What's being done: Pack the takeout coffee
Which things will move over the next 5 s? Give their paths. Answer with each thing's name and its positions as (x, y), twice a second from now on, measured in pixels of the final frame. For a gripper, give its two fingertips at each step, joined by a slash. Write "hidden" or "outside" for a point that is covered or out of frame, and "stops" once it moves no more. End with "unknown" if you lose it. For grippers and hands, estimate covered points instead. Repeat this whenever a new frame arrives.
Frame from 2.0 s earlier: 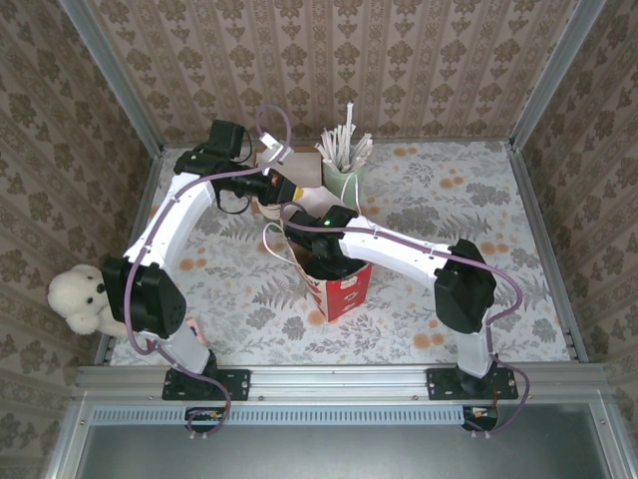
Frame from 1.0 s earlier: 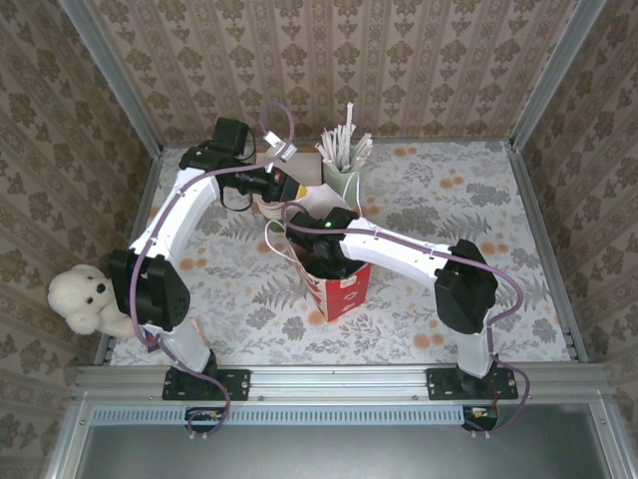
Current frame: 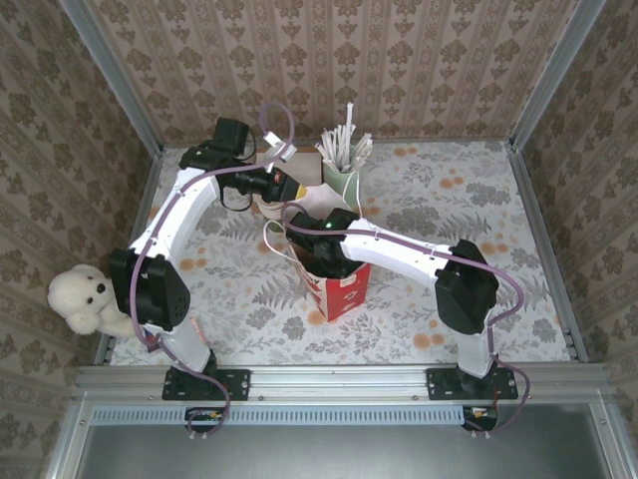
robot's right gripper: (322, 287)/(350, 277) (318, 285)/(346, 274) (316, 284)/(343, 272) (317, 285)/(344, 274) (316, 283)/(343, 272) (315, 284)/(343, 274) (314, 283)/(342, 274) (313, 281)/(341, 272) (311, 280)/(341, 271) (309, 276)/(342, 265) (308, 270)/(344, 257)

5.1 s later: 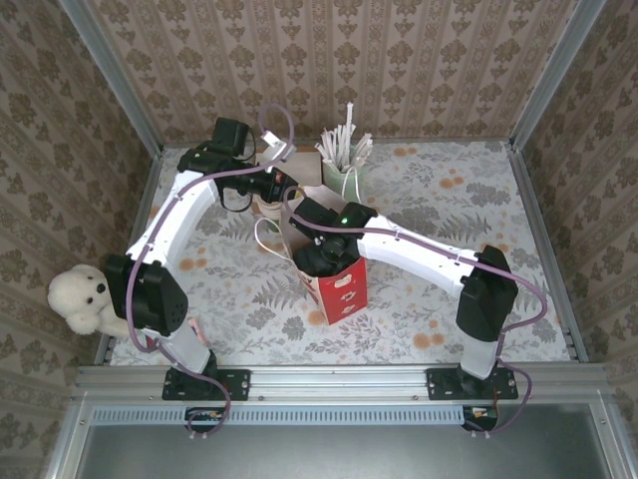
paper bag with red print: (324, 253) (327, 256) (329, 255) (330, 251) (332, 246) (333, 245) (334, 243) (334, 242) (335, 239) (352, 230) (350, 236)
coffee cup with black lid: hidden hidden (336, 273) hidden hidden hidden (345, 263) (346, 261) (348, 257) (365, 244) hidden
robot's left gripper: (301, 192)/(301, 192) (299, 192)/(299, 192) (301, 194)/(301, 194) (300, 190)/(300, 190) (296, 188)/(296, 188) (299, 188)/(299, 188) (302, 189)/(303, 189) (304, 189)/(304, 189) (307, 191)/(308, 191) (322, 194)/(322, 194) (322, 204)/(322, 204)
robot's right gripper: (308, 269)/(344, 256) (308, 254)/(345, 242) (304, 244)/(341, 231) (304, 243)/(340, 228) (330, 242)/(365, 228) (364, 236)/(396, 240) (361, 246)/(388, 254) (359, 251)/(376, 255) (368, 242)/(368, 242) (397, 217)/(397, 217) (403, 218)/(403, 218)

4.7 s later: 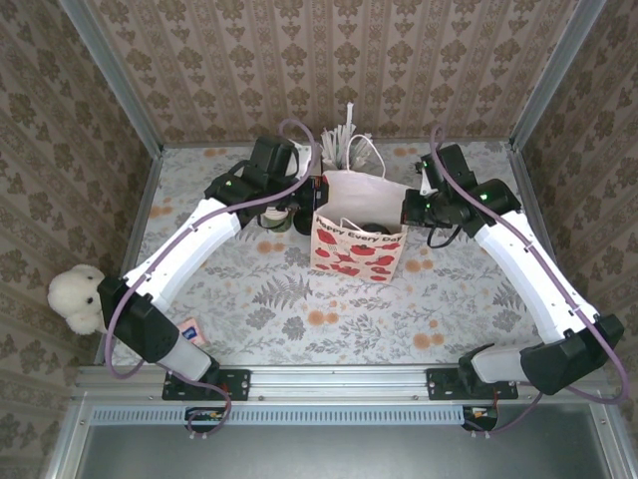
paper bag with red print: (359, 227) (345, 241) (337, 250) (332, 256) (331, 256) (330, 256) (332, 257) (336, 259) stops
coffee cup with black lid: (372, 238) hidden hidden (349, 267) (349, 267) (349, 267) (350, 268) (354, 269) stops
white wrapped straw: (347, 141) (347, 141) (347, 141) (347, 141) (347, 141) (347, 141) (347, 140) (346, 137) (345, 135) (363, 125) (395, 119)
robot's left gripper: (328, 194)/(328, 194) (308, 211)/(308, 211) (288, 220)/(288, 220) (279, 223)/(290, 220) (205, 228)/(239, 214) (227, 263)/(255, 243) (242, 272)/(272, 255) (254, 284)/(287, 271) (255, 289)/(287, 276) (253, 287)/(285, 275) (237, 265)/(269, 250)
robot's right gripper: (406, 213)/(406, 213) (394, 225)/(394, 225) (367, 178)/(394, 178) (346, 124)/(374, 120) (342, 116)/(362, 113) (340, 113)/(355, 111) (341, 109)/(350, 108) (344, 106)/(347, 105) (348, 98)/(348, 98) (364, 85)/(364, 85) (416, 84)/(416, 84)

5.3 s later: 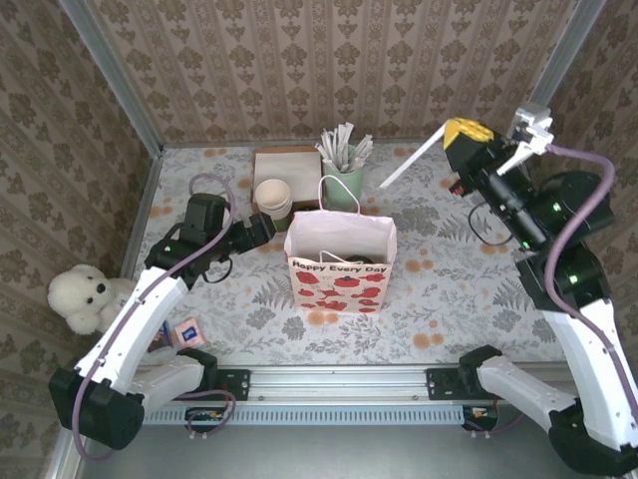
white wrapped straw: (414, 156) (373, 214) (327, 235) hidden hidden (348, 250) stops
robot's left gripper: (237, 240)/(268, 227) (245, 244)/(276, 230) (248, 248)/(278, 231) (249, 248)/(279, 231) (250, 253)/(281, 237) (230, 214)/(261, 199) (232, 188)/(256, 178) (242, 180)/(256, 173) (252, 173)/(262, 168) (251, 175)/(262, 170) (254, 179)/(263, 175)
robot's right gripper: (450, 122)/(450, 122) (397, 178)/(397, 178) (342, 200)/(342, 200) (334, 225)/(339, 221) (365, 226)/(396, 212) (393, 228)/(428, 233) (410, 220)/(446, 231) (423, 212)/(460, 226) (391, 211)/(426, 218) (391, 209)/(426, 216) (386, 211)/(420, 217)

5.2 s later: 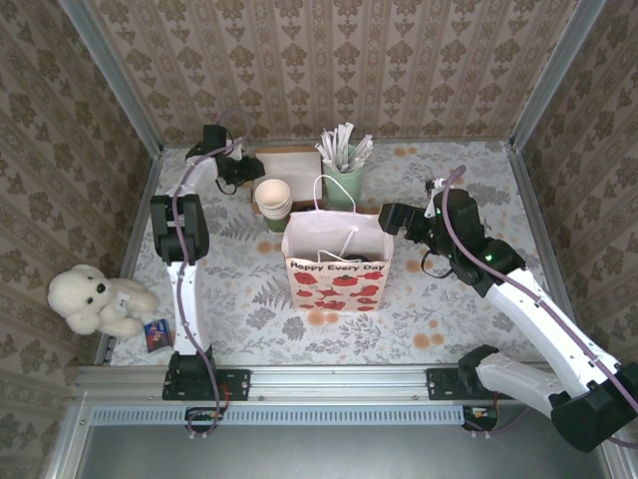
white paper napkin: (288, 177) (288, 177) (288, 177) (288, 177) (288, 176) (288, 175) (270, 158) (254, 146) (240, 134) (226, 121) (212, 108)
robot's left gripper: (254, 179)/(263, 175) (254, 178)/(265, 174) (254, 177)/(264, 173) (256, 176)/(263, 174) (255, 177)/(260, 175) (256, 174)/(256, 174) (248, 142)/(248, 142) (243, 129)/(244, 129) (230, 103)/(230, 103) (231, 85)/(231, 85) (227, 90)/(227, 90)
robot's right gripper: (386, 210)/(419, 217) (386, 209)/(419, 217) (386, 209)/(419, 217) (386, 209)/(419, 217) (386, 209)/(419, 217) (386, 207)/(419, 215) (384, 200)/(417, 208) (375, 193)/(408, 196) (330, 159)/(362, 148) (262, 158)/(279, 122) (248, 143)/(251, 134)

